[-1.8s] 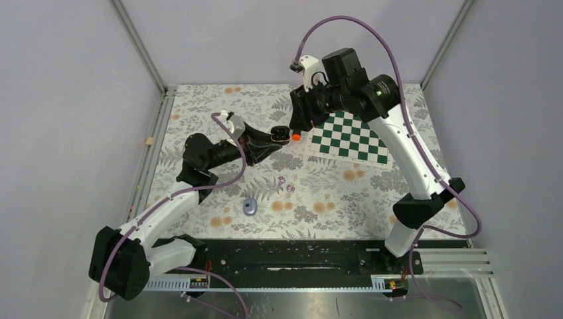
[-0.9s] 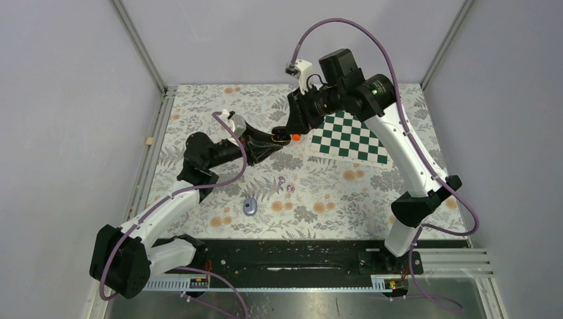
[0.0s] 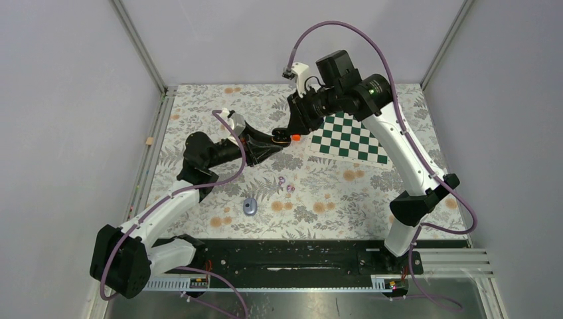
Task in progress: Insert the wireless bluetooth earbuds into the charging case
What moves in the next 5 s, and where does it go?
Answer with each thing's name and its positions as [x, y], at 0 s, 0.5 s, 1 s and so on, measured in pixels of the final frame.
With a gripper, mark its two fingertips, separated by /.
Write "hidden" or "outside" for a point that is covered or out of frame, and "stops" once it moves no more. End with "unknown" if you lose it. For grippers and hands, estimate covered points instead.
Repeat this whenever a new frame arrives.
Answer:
black earbud charging case: [281, 136] [282, 138] [282, 138] [283, 139] [284, 145] [285, 148] [280, 150] [271, 158] stops
robot's left gripper: [281, 140]/[283, 146] [282, 143]/[284, 148] [282, 143]/[284, 148] [283, 143]/[284, 149] [284, 150]/[285, 156] [284, 148]/[284, 154] [277, 139]/[279, 141] [271, 160]/[274, 159] [241, 143]/[255, 141] [217, 132]/[234, 142] [221, 164]/[238, 166]
robot's right gripper: [287, 133]/[290, 129] [289, 137]/[291, 133] [288, 139]/[292, 132] [288, 140]/[291, 134] [295, 153]/[296, 147] [294, 151]/[295, 142] [305, 158]/[318, 142] [316, 165]/[333, 154] [317, 147]/[335, 138] [306, 138]/[319, 129] [308, 138]/[319, 132]

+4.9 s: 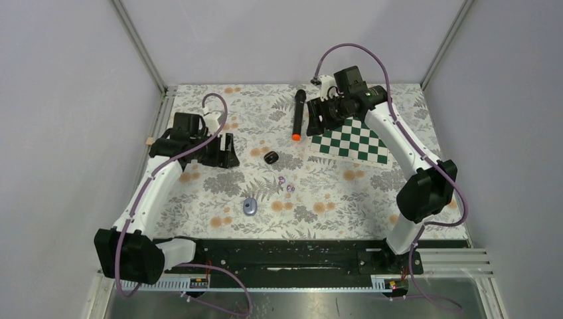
lavender earbud charging case: [250, 206] [250, 206] [250, 206] [250, 205] [251, 204] [251, 204] [255, 205] [261, 206] stops
robot's left gripper: [222, 160]/[239, 163] [226, 176]/[239, 185] [248, 196]/[245, 217] [256, 191]/[254, 210] [264, 181]/[267, 199] [241, 172]/[253, 180] [240, 202]/[256, 201] [254, 204]/[269, 205] [216, 162]/[234, 162] [190, 166]/[209, 160] [189, 175]/[207, 168]
robot's right gripper: [307, 134]/[319, 129] [312, 155]/[323, 146] [314, 167]/[326, 151] [317, 166]/[330, 151] [317, 164]/[332, 151] [315, 159]/[330, 148] [313, 156]/[329, 147] [313, 155]/[328, 146] [297, 172]/[311, 166] [259, 201]/[275, 192] [253, 206]/[271, 196]

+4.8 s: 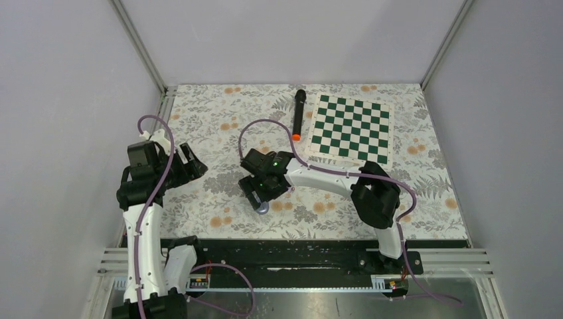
lavender earbud charging case: [261, 206] [263, 205] [269, 199] [287, 167] [295, 142] [295, 134] [294, 136] [289, 148] [287, 154] [288, 151] [289, 147]
robot's left gripper: [188, 174]/[206, 167] [188, 176]/[205, 168] [196, 175]/[212, 167] [247, 148]/[259, 156] [282, 132]/[289, 149] [292, 129]/[297, 141] [295, 135]/[298, 141] [287, 142]/[288, 150] [286, 152]/[285, 160] [289, 146]/[289, 154] [288, 139]/[290, 155]
robot's right gripper: [255, 208]/[273, 197] [257, 209]/[273, 199] [266, 211]/[277, 202] [293, 164]/[302, 149] [292, 146]/[301, 130] [288, 141]/[297, 125] [293, 144]/[304, 123] [307, 153]/[317, 129] [295, 160]/[297, 139] [294, 156]/[294, 143] [295, 150]/[296, 144]

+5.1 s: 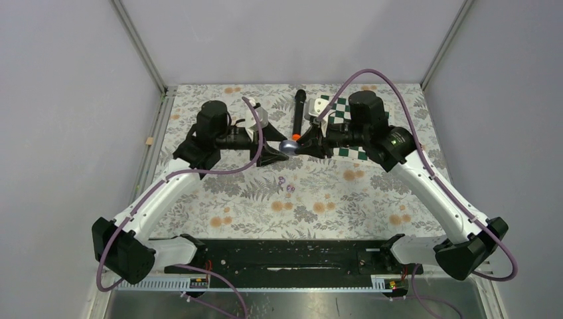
lavender earbud charging case: [289, 146] [289, 144] [290, 141] [288, 139] [268, 127] [237, 114] [222, 115] [218, 115] [218, 115] [218, 115] [221, 118]
robot's left gripper: [288, 140]/[290, 157] [289, 140]/[291, 153] [290, 143]/[291, 150] [290, 145]/[291, 151] [271, 130]/[273, 134] [238, 120]/[242, 123] [222, 120]/[226, 122] stops
robot's right gripper: [296, 149]/[296, 143] [295, 146]/[296, 140] [294, 146]/[297, 136] [300, 129]/[305, 120] [308, 125]/[313, 117] [291, 170]/[291, 169] [287, 190]/[287, 190] [288, 191]/[289, 190] [290, 192]/[292, 188] [293, 185]/[293, 184] [292, 178]/[292, 178]

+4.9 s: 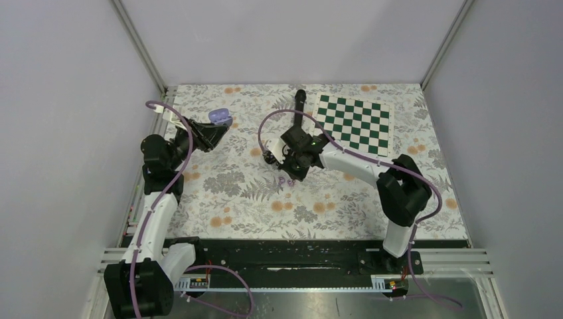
lavender earbud charging case: [221, 118] [222, 121] [223, 122] [224, 123] [225, 124] [231, 129] [252, 146] [260, 155] stops
purple earbud: [290, 182] hidden hidden hidden hidden hidden [260, 151] [257, 154] [256, 154] [255, 157] [256, 159]
robot's left gripper: [223, 124]/[227, 125] [224, 128]/[228, 129] [224, 128]/[228, 130] [225, 130]/[229, 131] [226, 131]/[230, 132] [230, 132]/[234, 133] [255, 152]/[255, 157] [260, 157]/[259, 163] [260, 157]/[258, 164] stops
robot's right gripper: [293, 178]/[293, 178] [292, 188]/[292, 184] [292, 189]/[292, 185] [292, 190]/[291, 184] [289, 180]/[289, 177] [289, 172]/[289, 172] [264, 151]/[264, 151] [256, 154]/[256, 154] [253, 154]/[253, 154] [255, 157]/[255, 157] [254, 159]/[254, 159]

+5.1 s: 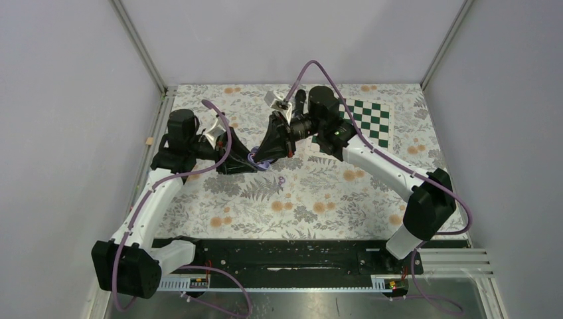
purple earbud: [256, 159] [257, 161] [259, 162] [261, 166] [262, 170] [254, 167] stops
robot's right gripper: [253, 160]/[253, 160] [255, 162]/[255, 161] [258, 163]/[257, 159] [257, 160]/[257, 160] [263, 171]/[263, 171] [253, 165]/[253, 165] [255, 167]/[255, 167] [256, 167]/[256, 167] [257, 168]/[257, 168] [256, 164]/[256, 164] [271, 161]/[271, 161]

